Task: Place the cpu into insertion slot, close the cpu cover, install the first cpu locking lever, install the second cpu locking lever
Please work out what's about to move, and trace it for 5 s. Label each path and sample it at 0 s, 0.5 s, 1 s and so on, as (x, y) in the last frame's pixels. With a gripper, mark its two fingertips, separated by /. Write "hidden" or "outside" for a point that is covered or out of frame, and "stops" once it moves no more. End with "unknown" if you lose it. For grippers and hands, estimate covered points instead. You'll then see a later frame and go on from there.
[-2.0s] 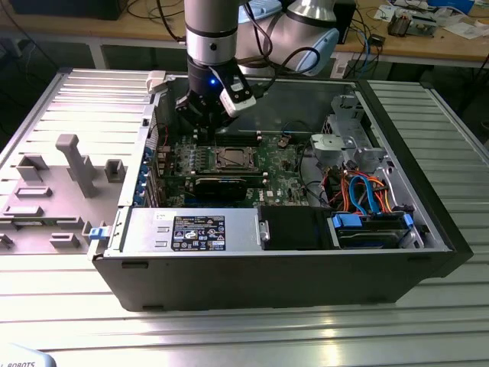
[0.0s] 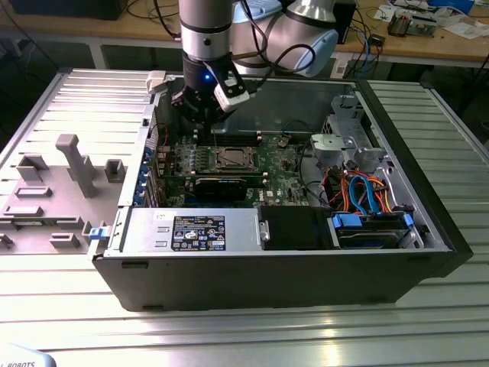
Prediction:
metal CPU locking lever: (215, 137) (215, 137) (215, 137) (215, 137) (215, 137) (215, 137) (218, 136) (227, 138) stops
gripper: (207, 136)/(207, 136) (207, 133)/(207, 133) (207, 132)/(207, 132) (207, 130)/(207, 130) (208, 128)/(208, 128) (209, 128)/(209, 128) (213, 128)/(212, 128) (217, 128)/(217, 128) stops

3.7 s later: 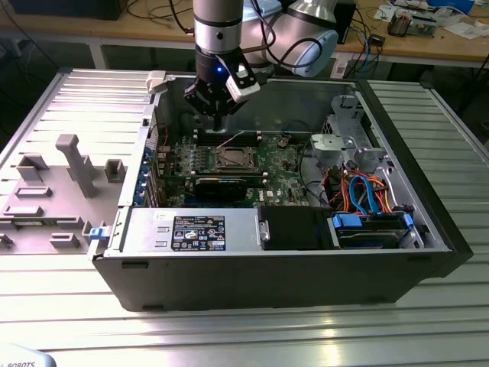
gripper: (217, 128)/(217, 128) (217, 128)/(217, 128) (218, 128)/(217, 128) (218, 128)/(218, 128) (218, 128)/(218, 128) (219, 131)/(219, 131) (222, 133)/(222, 133) (224, 135)/(224, 135) (225, 135)/(225, 135) (227, 135)/(227, 135) (230, 136)/(230, 136)

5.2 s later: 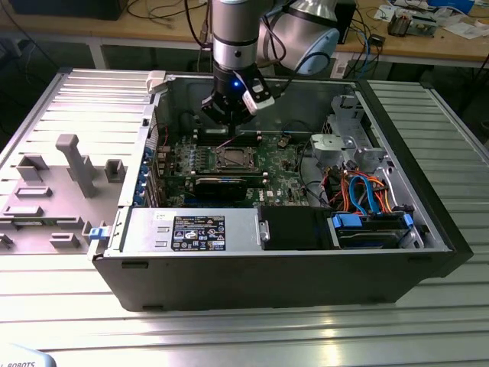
gripper: (231, 136)/(231, 136) (234, 136)/(233, 136) (236, 137)/(236, 137) (238, 138)/(238, 138) (240, 139)/(240, 139) (241, 140)/(240, 140) (241, 141)/(241, 141) stops

